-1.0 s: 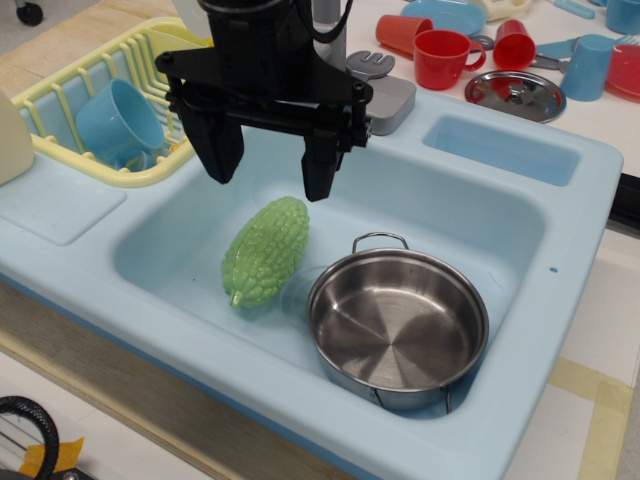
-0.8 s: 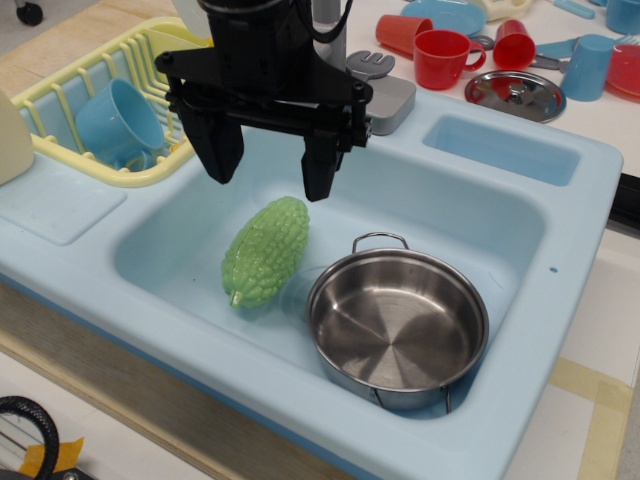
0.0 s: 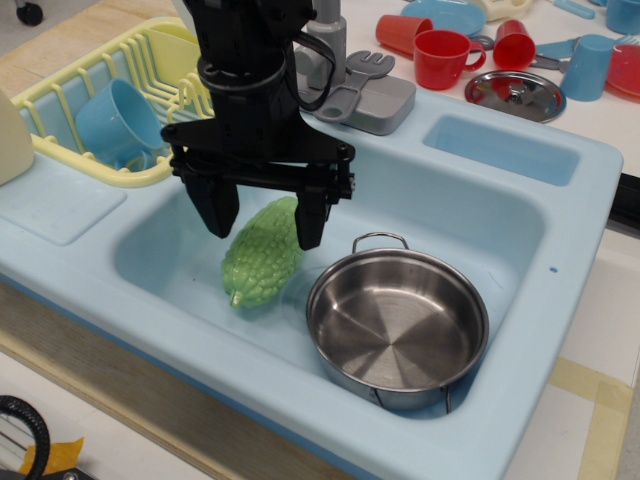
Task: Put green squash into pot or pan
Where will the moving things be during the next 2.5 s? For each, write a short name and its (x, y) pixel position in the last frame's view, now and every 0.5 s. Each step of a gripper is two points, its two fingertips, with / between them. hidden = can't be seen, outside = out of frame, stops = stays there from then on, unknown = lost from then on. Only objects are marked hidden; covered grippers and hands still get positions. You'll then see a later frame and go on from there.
bumpy green squash: (266, 252) (272, 250) (265, 248) (288, 211) (346, 243) (388, 315)
black robot gripper: (222, 238)/(308, 250) (230, 255)/(312, 267) (226, 266)/(305, 277) (247, 226)/(333, 241) (299, 254)/(399, 265) (316, 276)/(421, 287)

